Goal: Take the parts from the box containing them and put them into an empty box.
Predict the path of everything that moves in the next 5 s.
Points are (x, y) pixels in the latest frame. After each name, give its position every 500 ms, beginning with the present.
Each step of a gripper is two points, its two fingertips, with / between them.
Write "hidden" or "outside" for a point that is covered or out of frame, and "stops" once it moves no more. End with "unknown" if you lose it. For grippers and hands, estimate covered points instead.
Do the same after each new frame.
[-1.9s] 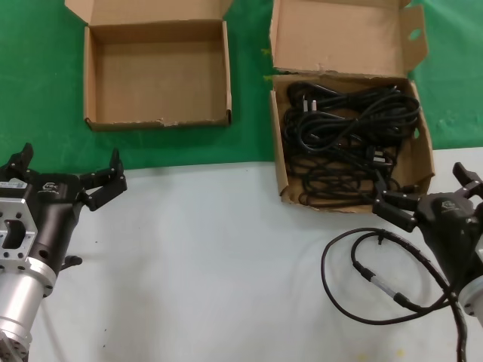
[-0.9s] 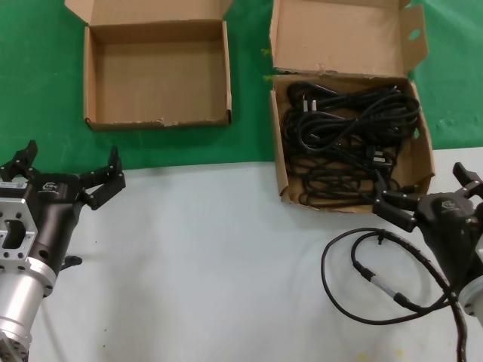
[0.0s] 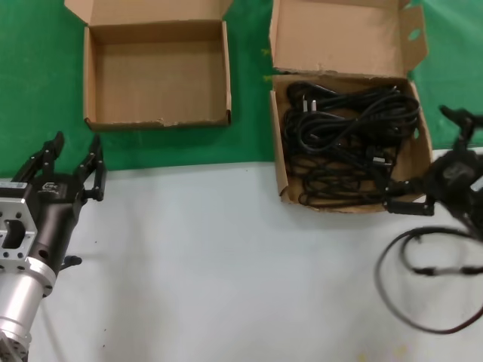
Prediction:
bundled black power cord: (357, 123) (357, 123) (357, 123) (357, 124) (357, 121) (357, 103) (323, 76) (237, 34) (168, 19) (155, 63) (155, 63)
robot's left gripper: (58, 135)/(97, 137) (72, 134)/(85, 134) stops
robot's right gripper: (374, 169)/(442, 109) (376, 175)/(379, 93) (370, 170)/(352, 97) (361, 160)/(347, 99) (351, 149)/(344, 113) (346, 132)/(343, 115) (336, 54)/(335, 42) (229, 2)/outside (164, 27)/(161, 14) (172, 43)/(167, 18) outside

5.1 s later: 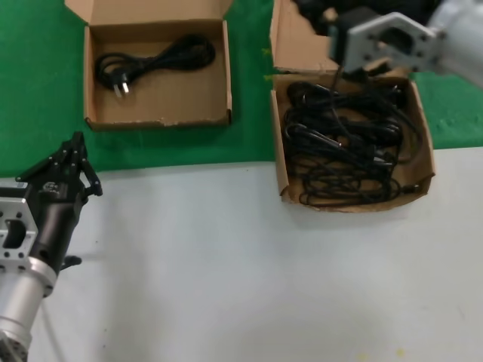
robot's left gripper: (76, 133)/(81, 134) (74, 134)/(82, 134) (62, 136)/(89, 137) (45, 141)/(99, 143) (30, 147)/(106, 150) (23, 151)/(107, 153) stops
robot's right gripper: outside (316, 6)/outside (303, 47)/outside (305, 77)/outside (323, 106)/(399, 48) (351, 141)/(431, 110) (373, 168)/(452, 155) stops

